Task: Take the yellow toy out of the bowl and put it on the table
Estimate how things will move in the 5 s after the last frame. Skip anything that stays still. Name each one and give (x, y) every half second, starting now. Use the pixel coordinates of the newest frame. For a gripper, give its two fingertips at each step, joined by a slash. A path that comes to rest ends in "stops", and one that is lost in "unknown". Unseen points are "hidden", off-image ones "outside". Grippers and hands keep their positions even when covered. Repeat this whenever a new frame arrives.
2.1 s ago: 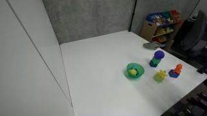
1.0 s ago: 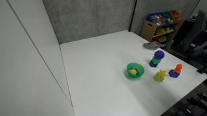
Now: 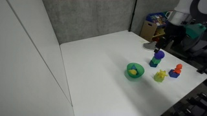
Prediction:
yellow toy: (133, 72) (133, 72) (133, 72) (133, 72) (133, 72) (133, 72) (132, 71) (131, 68) (133, 60) (140, 53) (145, 54)
gripper: (163, 49)/(156, 53) (152, 55)/(146, 59) (144, 61)/(138, 65) (139, 66)/(133, 70) (137, 69)/(131, 73) (135, 71)/(132, 73) (134, 70)/(132, 72) (133, 67)/(131, 68) (135, 58)/(132, 59) (143, 51)/(140, 52) (149, 53)/(145, 53)

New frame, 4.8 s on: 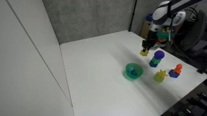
yellow toy: (144, 53) (146, 57) (145, 63) (143, 65) (141, 65) (143, 69) (141, 74) stops
gripper: (147, 52)/(144, 52) (149, 56)/(146, 56) (147, 61)/(144, 61) (145, 63)/(142, 63) (144, 64)/(141, 64) (144, 64)/(139, 64) (144, 61)/(138, 61) (143, 55)/(137, 55) (149, 53)/(141, 55) (158, 51)/(149, 54) (166, 46)/(157, 49)

